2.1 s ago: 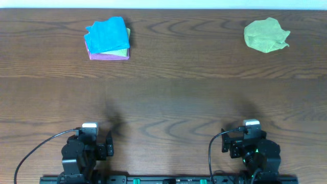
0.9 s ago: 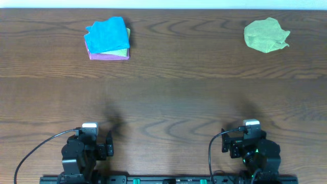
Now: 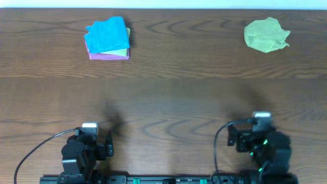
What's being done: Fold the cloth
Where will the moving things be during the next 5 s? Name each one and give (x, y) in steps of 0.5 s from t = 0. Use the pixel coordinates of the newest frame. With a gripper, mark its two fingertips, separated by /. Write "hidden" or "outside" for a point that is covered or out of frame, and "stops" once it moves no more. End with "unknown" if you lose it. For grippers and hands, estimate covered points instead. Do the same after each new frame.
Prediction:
green cloth: (266, 35) (266, 35) (266, 35) (266, 35) (266, 35) (266, 35) (264, 36) (266, 45) (210, 80) (155, 114) (151, 99)
robot's right gripper: (230, 122)/(257, 121) (268, 53)/(299, 61) (278, 30)/(303, 40) (270, 33)/(289, 42) (256, 42)/(269, 48) (255, 42)/(267, 48) (259, 46)/(259, 46) (255, 42)/(255, 42) (221, 58)/(221, 58) (155, 95)/(155, 95) (163, 47)/(163, 47)

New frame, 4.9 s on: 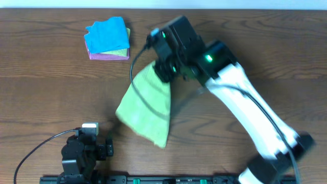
green cloth: (148, 104) (164, 77) (167, 72) (167, 72) (167, 72) (167, 72) (170, 70) stops
robot's left gripper: (86, 131)/(111, 132) (86, 131)/(111, 132) (94, 122)/(118, 126) (96, 116)/(119, 116) (105, 116)/(126, 114) (109, 116)/(129, 115) (110, 115)/(129, 115) (108, 112)/(128, 111) (106, 111)/(127, 110) stops
robot's right gripper: (158, 63)/(158, 63) (174, 41)/(198, 34) (165, 78)/(183, 67) (164, 106)/(178, 95) (164, 116)/(176, 104) (165, 113)/(174, 104) (183, 105)/(183, 105) (168, 93)/(170, 89) (172, 108)/(182, 93) (166, 106)/(183, 102) (177, 114)/(192, 111)

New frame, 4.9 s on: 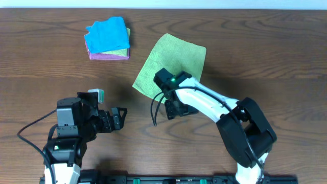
green cloth: (171, 72) (172, 72) (176, 73) (180, 75) (179, 74) (177, 74) (176, 76) stops
robot's right gripper: (175, 116)/(191, 112) (183, 113)/(196, 109) (199, 111)/(200, 110) (207, 90)/(207, 90) (184, 99)/(184, 99) (174, 108)/(178, 103) (165, 103)/(175, 97) (163, 83)/(178, 79) (165, 80)/(178, 75) (163, 82)/(177, 83) (170, 89)/(178, 95)

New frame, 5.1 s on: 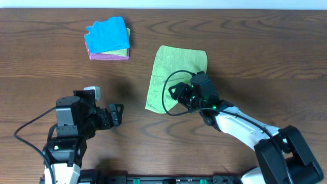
green cloth: (175, 77) (175, 77) (175, 77) (175, 77) (175, 77) (175, 77) (176, 79) (180, 85) (190, 94) (199, 104) (199, 104)
robot's left gripper: (101, 107)/(123, 105) (101, 107)/(123, 105) (101, 107)/(123, 105) (101, 107)/(123, 105) (101, 107)/(123, 105) (101, 107)/(123, 105) (102, 109)/(122, 103) (107, 117)/(122, 104) (122, 115)/(135, 100) (126, 115)/(139, 101) (126, 113)/(139, 100)
robot's right gripper: (170, 88)/(177, 94) (169, 86)/(175, 92) (169, 83)/(175, 90) (170, 84)/(176, 90) (172, 85)/(174, 88) (175, 79)/(175, 79) (183, 91)/(183, 91) (205, 109)/(205, 109) (216, 119)/(216, 119) (231, 116)/(243, 123) (226, 126)/(249, 137)

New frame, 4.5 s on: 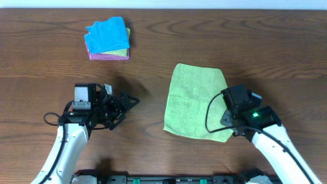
green cloth: (199, 104) (199, 104) (199, 104) (199, 104) (199, 105) (202, 101) (205, 99) (211, 107) (211, 107) (211, 107) (208, 106)
robot's left gripper: (126, 115)/(139, 101) (126, 113)/(139, 100) (127, 113)/(139, 100) (128, 113)/(140, 100) (128, 113)/(140, 100) (128, 111)/(140, 98) (128, 111)/(140, 98) (128, 110)/(140, 98) (128, 109)/(140, 97) (122, 106)/(133, 94) (111, 104)/(120, 90)
robot's right gripper: (231, 116)/(243, 123) (226, 126)/(249, 137) (217, 138)/(231, 148) (218, 134)/(228, 141) (223, 135)/(223, 135) (232, 103)/(232, 103) (236, 96)/(236, 96) (243, 112)/(263, 114) (211, 119)/(230, 123) (190, 130)/(208, 129) (188, 136)/(203, 133)

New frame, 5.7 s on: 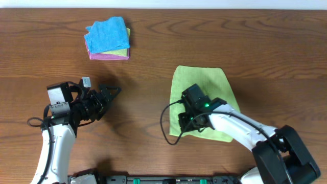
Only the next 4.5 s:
green cloth: (203, 104) (191, 110) (186, 112) stops
robot's left gripper: (111, 102)/(120, 89) (111, 101)/(119, 88) (111, 101)/(120, 88) (110, 98)/(119, 86) (105, 97)/(113, 84) stops
robot's right gripper: (182, 126)/(182, 126) (166, 130)/(174, 128) (170, 122)/(186, 117) (163, 131)/(179, 124) (161, 135)/(172, 129) (173, 139)/(173, 139) (189, 140)/(192, 140) (200, 147)/(200, 147) (207, 154)/(207, 154) (208, 150)/(208, 150)

